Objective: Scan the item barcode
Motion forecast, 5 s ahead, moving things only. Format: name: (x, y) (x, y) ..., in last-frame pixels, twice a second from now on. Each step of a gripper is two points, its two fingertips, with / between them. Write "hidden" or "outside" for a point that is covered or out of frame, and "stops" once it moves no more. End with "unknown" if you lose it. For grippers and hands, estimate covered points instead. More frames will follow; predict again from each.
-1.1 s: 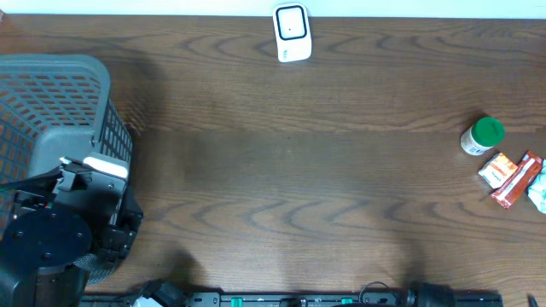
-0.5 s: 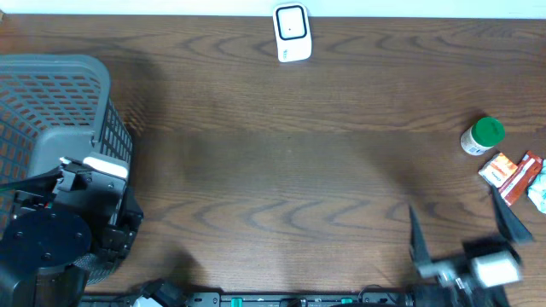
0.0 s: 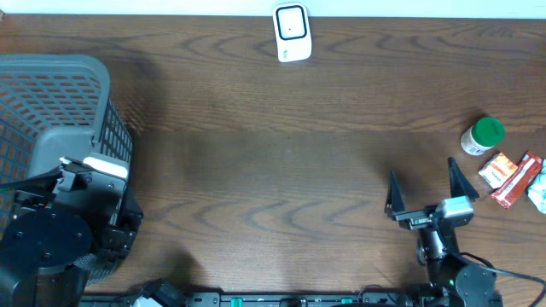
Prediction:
robot's left gripper: (69, 165)/(130, 187) (69, 165)/(130, 187) (69, 165)/(130, 187) (69, 167)/(129, 188) (73, 230)/(138, 251) (114, 305)/outside (151, 173)/(198, 195) (158, 169)/(199, 182) (147, 175)/(186, 178) (139, 174)/(178, 173) (139, 174)/(178, 173)
robot's right gripper: (393, 171)/(445, 159) (388, 177)/(433, 172) stops

